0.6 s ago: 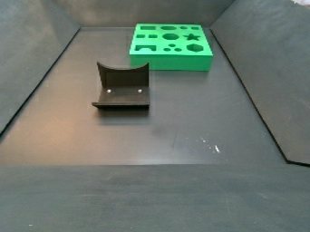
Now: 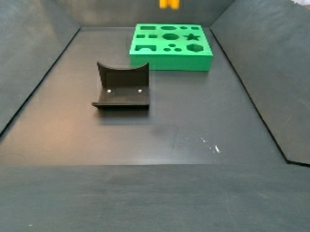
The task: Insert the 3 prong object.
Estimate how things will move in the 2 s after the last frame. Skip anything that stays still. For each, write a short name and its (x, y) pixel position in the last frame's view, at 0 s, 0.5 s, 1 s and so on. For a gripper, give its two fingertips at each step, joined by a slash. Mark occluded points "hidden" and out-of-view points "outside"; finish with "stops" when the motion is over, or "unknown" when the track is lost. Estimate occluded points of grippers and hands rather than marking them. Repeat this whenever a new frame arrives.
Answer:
orange three-prong peg: (170, 2) (172, 12) (175, 22) (175, 27) (174, 34)
robot gripper: outside outside (163, 26)/(188, 21) (161, 27)/(186, 23) (161, 36)/(185, 32)

